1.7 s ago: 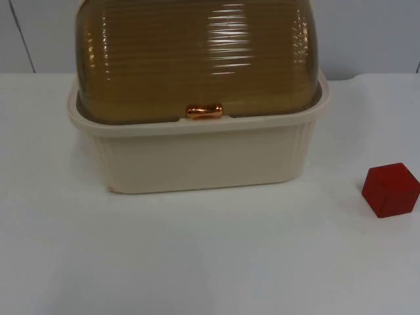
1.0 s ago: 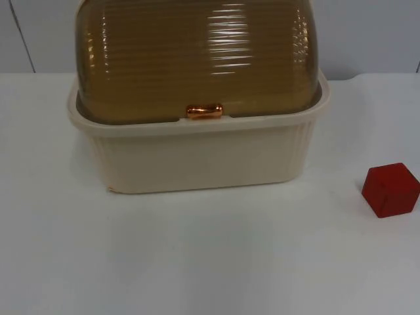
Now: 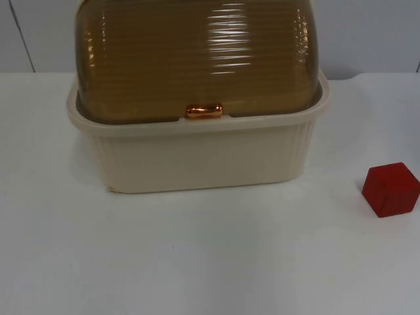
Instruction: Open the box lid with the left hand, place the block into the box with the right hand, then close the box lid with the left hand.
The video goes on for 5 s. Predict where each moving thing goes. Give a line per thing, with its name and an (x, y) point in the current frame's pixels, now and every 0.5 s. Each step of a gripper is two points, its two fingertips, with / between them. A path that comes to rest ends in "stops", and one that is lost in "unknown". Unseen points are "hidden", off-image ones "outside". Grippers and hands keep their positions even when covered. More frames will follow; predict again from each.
amber translucent box lid: (197, 58) (197, 58) (197, 58) (197, 58) (197, 58) (197, 58) (197, 58) (197, 58) (197, 56) (196, 41) (195, 18)
robot's left gripper: outside outside (214, 59)/(219, 138) (225, 78)/(229, 153) (201, 120)/(202, 128) (218, 139)/(218, 139) (220, 125)/(220, 125) (221, 130)/(221, 130) (211, 123)/(211, 123) (199, 101)/(199, 101) (185, 40)/(185, 40)

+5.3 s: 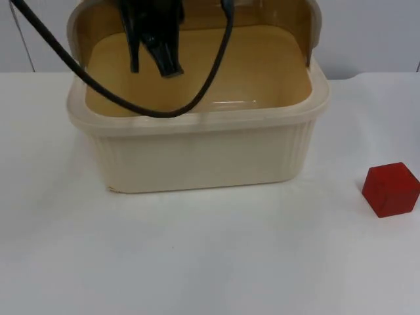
red cube block: (391, 190) (391, 190) (391, 190) (391, 190) (391, 190) (391, 190) (391, 190) (392, 190) (402, 118) (391, 20) (328, 25)
robot's left gripper: (178, 29)/(178, 29) (214, 7)/(214, 7) outside outside outside outside outside outside outside outside outside
robot's right gripper: outside outside outside outside outside (387, 124)/outside (364, 171)/outside (376, 206)/(417, 203) (386, 158)/(419, 157) outside outside

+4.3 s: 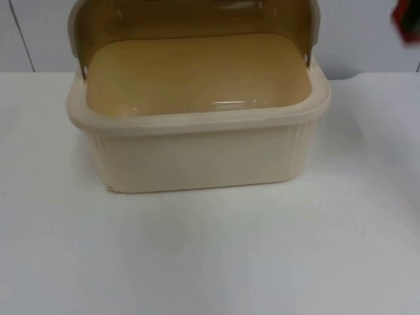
red cube block: (416, 18) (353, 23) (290, 28) (226, 33) (203, 61) (196, 59) hidden hidden hidden hidden hidden
robot's right gripper: outside outside outside (216, 48)/(248, 38) (188, 77)/(217, 67) (182, 77)/(210, 67) (169, 82)/(222, 65) (202, 44)/(263, 30) outside outside outside

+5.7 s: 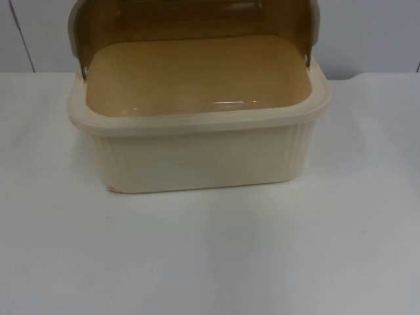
amber translucent box lid: (194, 16) (194, 16) (194, 16) (194, 16) (194, 14) (195, 11) (195, 20) (196, 47) (197, 57) stops
robot's left gripper: outside outside outside outside outside outside (217, 29)/(217, 29) (208, 116)/(208, 116) outside outside outside

